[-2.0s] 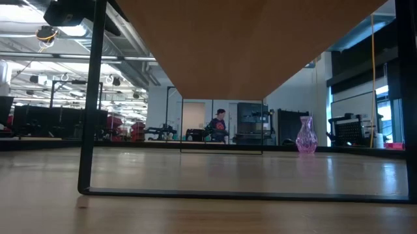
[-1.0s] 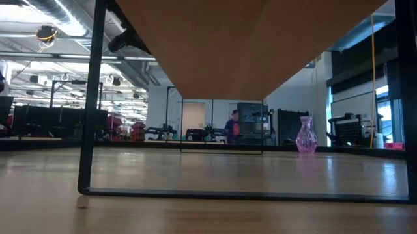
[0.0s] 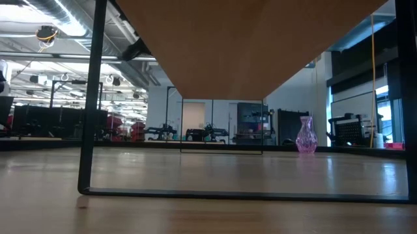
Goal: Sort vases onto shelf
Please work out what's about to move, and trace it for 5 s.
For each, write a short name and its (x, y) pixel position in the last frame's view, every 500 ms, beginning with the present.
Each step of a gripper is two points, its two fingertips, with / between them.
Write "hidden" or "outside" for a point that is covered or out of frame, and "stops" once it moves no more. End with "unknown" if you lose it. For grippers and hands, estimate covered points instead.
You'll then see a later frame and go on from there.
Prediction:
pink glass vase: (306, 135) (306, 135) (306, 135) (306, 135) (306, 135) (306, 125) (309, 98) (312, 71) hidden hidden hidden
left gripper: (171, 68)/(173, 66) (162, 68)/(171, 66) (162, 65)/(170, 64) (163, 64)/(169, 62) (163, 64)/(169, 62) (162, 63)/(169, 62) (161, 63)/(168, 62) (160, 63)/(167, 61) (160, 61)/(167, 60) (158, 60)/(165, 59) (154, 61)/(161, 59)
right gripper: outside outside outside (310, 106)/(318, 107) (306, 120)/(312, 121) (304, 113)/(310, 114) (308, 83)/(313, 84) (311, 53)/(317, 55) (306, 23)/(312, 24) outside outside

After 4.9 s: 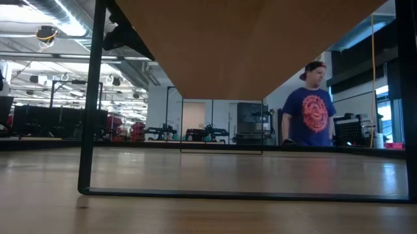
left gripper: (154, 61)/(161, 59) (154, 61)/(161, 59) (154, 61)/(161, 59) (154, 61)/(161, 59) (154, 61)/(161, 59) (137, 41)/(141, 38) (116, 15)/(116, 11) (100, 16)/(94, 0) (102, 27)/(102, 9) (108, 73)/(108, 59) (108, 75)/(107, 67)
right gripper: outside outside outside outside outside outside outside (332, 16)/(338, 7) (318, 48)/(322, 40) (311, 90)/(313, 88) (322, 122)/(323, 119)

